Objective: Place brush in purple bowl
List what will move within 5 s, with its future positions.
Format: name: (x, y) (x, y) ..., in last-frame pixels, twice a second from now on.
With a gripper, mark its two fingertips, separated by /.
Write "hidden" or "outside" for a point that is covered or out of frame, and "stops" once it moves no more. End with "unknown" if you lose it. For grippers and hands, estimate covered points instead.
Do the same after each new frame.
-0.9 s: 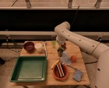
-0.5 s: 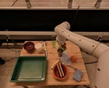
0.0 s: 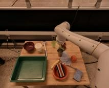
robot's right gripper: (62, 46)/(57, 52) (62, 46)/(57, 52) (62, 46)/(57, 52) (62, 46)/(57, 52) (58, 45)/(53, 51) (49, 46)/(44, 51) (47, 50)/(42, 54) (47, 51)/(41, 55) (47, 51)/(41, 56) (48, 52)/(43, 55) (46, 53)/(45, 54)

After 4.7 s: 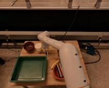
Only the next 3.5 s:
white dish brush: (45, 49) (45, 47) (45, 45) (44, 41) (40, 39) (37, 42) (34, 44) (33, 44)
robot's right gripper: (47, 53)/(44, 55) (46, 53)/(45, 54) (47, 49)/(46, 49) (46, 45)/(46, 45) (44, 43)/(44, 44) (40, 45)/(40, 46) (38, 47)/(38, 47) (37, 45)/(35, 49)

